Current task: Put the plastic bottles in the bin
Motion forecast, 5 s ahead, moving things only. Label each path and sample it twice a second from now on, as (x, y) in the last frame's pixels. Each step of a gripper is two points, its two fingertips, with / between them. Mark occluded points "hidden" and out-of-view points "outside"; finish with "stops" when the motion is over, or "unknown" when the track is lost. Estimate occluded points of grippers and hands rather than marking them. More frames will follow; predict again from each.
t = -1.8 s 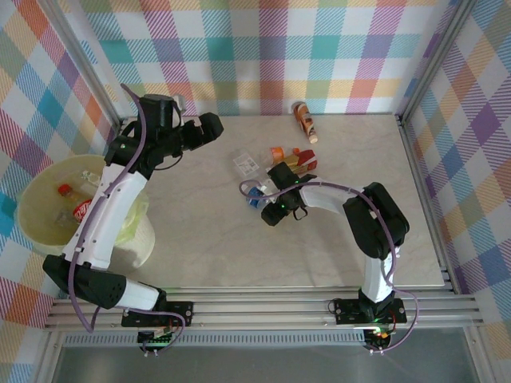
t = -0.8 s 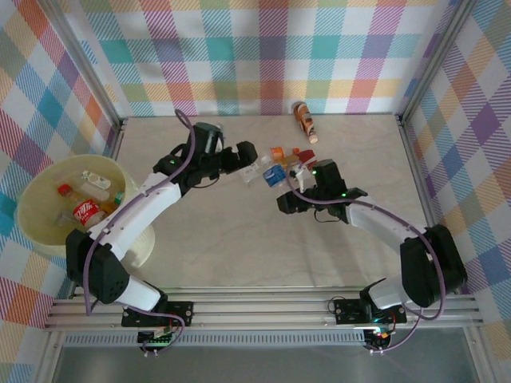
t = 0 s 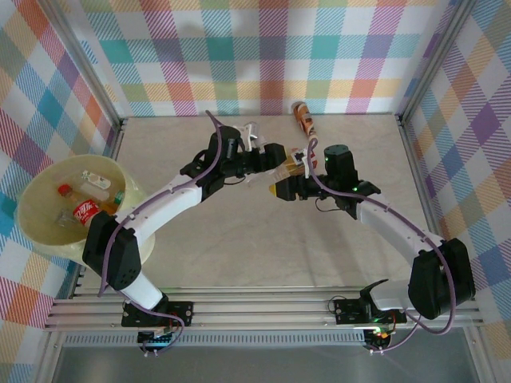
clear bottle with blue label: (269, 163) (265, 164) (260, 164) (239, 163) (201, 160) (145, 161) hidden hidden hidden hidden hidden
robot's left gripper: (270, 160)/(287, 157) (274, 158)/(286, 157) (264, 159)/(278, 159) (244, 159)/(260, 159) (191, 145)/(213, 146) (116, 130)/(145, 128) (36, 152)/(65, 143) (7, 212)/(32, 199) outside/(38, 192) (26, 203)/(63, 179) (91, 168)/(125, 150)
robot's right gripper: (271, 186)/(279, 183) (268, 185)/(277, 182) (271, 183)/(287, 177) (280, 176)/(301, 171) (287, 169)/(311, 166) (287, 165)/(312, 163) (287, 164)/(312, 162) (285, 158)/(310, 156) (285, 161)/(311, 159) (294, 160)/(321, 162) (312, 156)/(338, 162)

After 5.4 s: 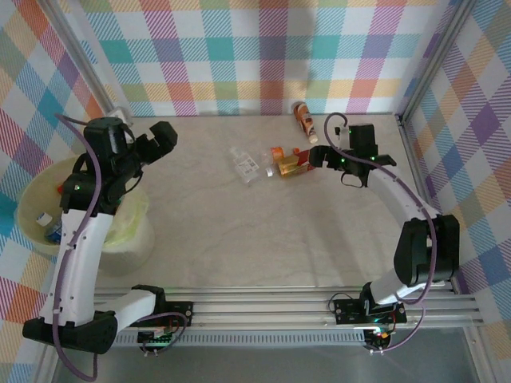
bottle with gold and red label: (293, 164) (293, 164) (292, 168) (292, 172) (292, 174) (294, 170) (300, 168) (300, 164) (286, 154) (281, 148) (279, 145)
robot's left gripper: (140, 149)/(170, 135) (156, 143)/(183, 130) (153, 147)/(181, 134) (153, 150)/(182, 137) (155, 150)/(183, 137) (180, 155)/(207, 144) (220, 159)/(246, 153) (253, 163)/(275, 158) (276, 153)/(294, 146) (273, 146)/(292, 138) (286, 144)/(296, 139)
robot's right gripper: (316, 154)/(342, 157) (314, 153)/(335, 144) (304, 161)/(315, 140) (301, 171)/(306, 150) (304, 185)/(308, 168) (305, 185)/(314, 171) (302, 185)/(314, 179) (299, 176)/(308, 179) (288, 164)/(292, 169) (288, 153)/(287, 158) (284, 155)/(282, 159)

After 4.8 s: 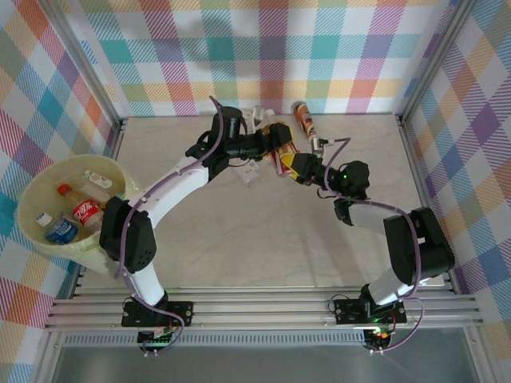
bottle with gold and red label: (279, 144) (279, 145) (259, 149) (218, 149) (150, 151) (91, 158) (94, 180) (97, 201) (100, 210) stops
robot's left gripper: (279, 148)/(295, 140) (284, 146)/(293, 141) (261, 150)/(274, 147) (216, 148)/(234, 146) (140, 139)/(164, 137) (57, 157)/(85, 152) (54, 187)/(80, 185) (60, 196)/(88, 192) (82, 183)/(122, 177) (111, 166)/(143, 153) (167, 146)/(198, 138)
robot's right gripper: (285, 155)/(283, 160) (284, 156)/(282, 161) (289, 160)/(303, 163) (298, 165)/(319, 171) (299, 160)/(322, 165) (298, 160)/(321, 166) (297, 160)/(319, 166) (299, 160)/(322, 166) (302, 159)/(325, 165) (304, 160)/(328, 167) (308, 164)/(333, 172)

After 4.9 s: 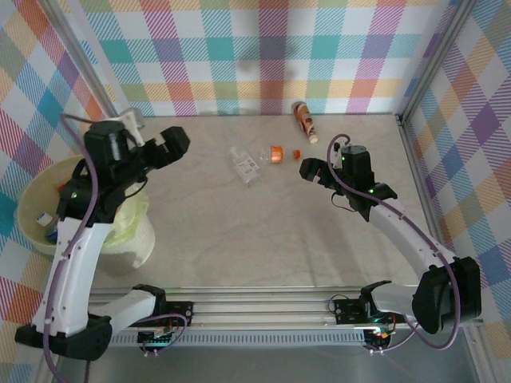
clear bottle with white label: (244, 166) (244, 166) (244, 166) (244, 166) (244, 166) (243, 165) hidden (210, 132) (172, 108) (87, 138) (43, 163)
robot's left gripper: (155, 149)/(184, 140) (212, 144)/(243, 137) (233, 172)/(259, 164) (237, 174)/(262, 168) (239, 182)/(263, 176) (235, 183)/(257, 180) (226, 177)/(249, 173) (213, 158)/(239, 156) (166, 140)/(197, 138) (74, 166)/(108, 151) (61, 196)/(86, 174)
robot's right gripper: (307, 164)/(332, 171) (316, 166)/(342, 173) (318, 169)/(345, 177) (319, 170)/(346, 177) (320, 171)/(346, 178) (309, 176)/(334, 177) (296, 180)/(317, 176) (293, 176)/(313, 173) (291, 174)/(311, 172) (290, 173)/(310, 171) (289, 169)/(308, 167)

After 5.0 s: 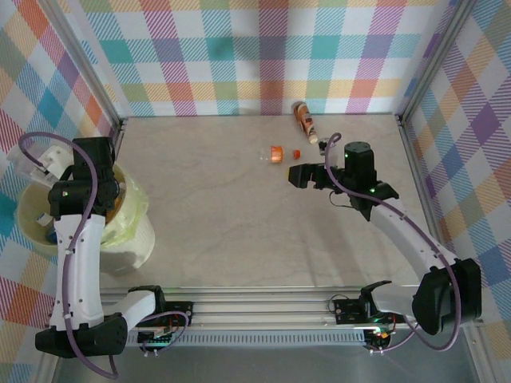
clear bottle with white label: (43, 163) (75, 199) stops
brown coffee bottle: (305, 122) (305, 122) (305, 122) (305, 122) (305, 122) (305, 122) (305, 122) (305, 122) (304, 122) (312, 132) (299, 155)
robot's left gripper: (61, 196)/(86, 174) (71, 205)/(98, 177) (85, 195)/(112, 168) (98, 186)/(125, 161) (160, 152)/(184, 138) (223, 147)/(248, 141) (222, 155)/(246, 147) (219, 158)/(244, 149) (221, 162)/(246, 154) (244, 159)/(266, 151) (267, 165)/(286, 157)
robot's right gripper: (289, 169)/(308, 167) (285, 164)/(304, 162) (285, 164)/(304, 163) (285, 165)/(305, 163) (301, 156)/(324, 158) (312, 136)/(336, 138) (310, 133)/(329, 130) (311, 140)/(324, 137) (311, 140)/(318, 138) (319, 152)/(326, 151) (301, 179)/(306, 180)

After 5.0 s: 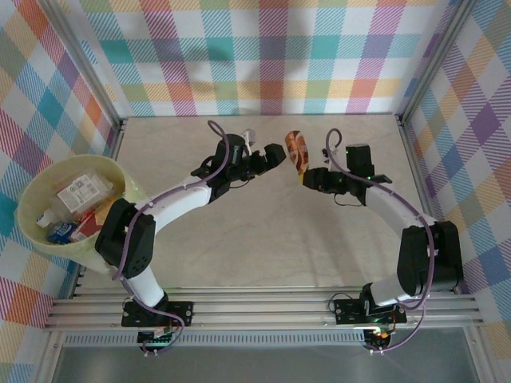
brown coffee bottle: (299, 155) (279, 164) (278, 164) (265, 165) (229, 165) (178, 166) hidden hidden hidden hidden hidden
robot's left gripper: (267, 165)/(286, 157) (274, 159)/(290, 152) (282, 156)/(291, 151) (267, 156)/(278, 152) (235, 153)/(249, 149) (166, 148)/(186, 147) (73, 157)/(99, 150) (17, 202)/(39, 190) (19, 228)/(42, 210) (15, 228)/(48, 198) (69, 192)/(95, 164)
robot's right gripper: (302, 179)/(307, 180) (286, 188)/(289, 189) (284, 190)/(288, 191) (286, 181)/(300, 182) (303, 167)/(326, 171) (308, 157)/(332, 163) (305, 148)/(328, 153) (305, 144)/(329, 149) (304, 137)/(328, 142) (305, 137)/(329, 142) (306, 145)/(331, 150)

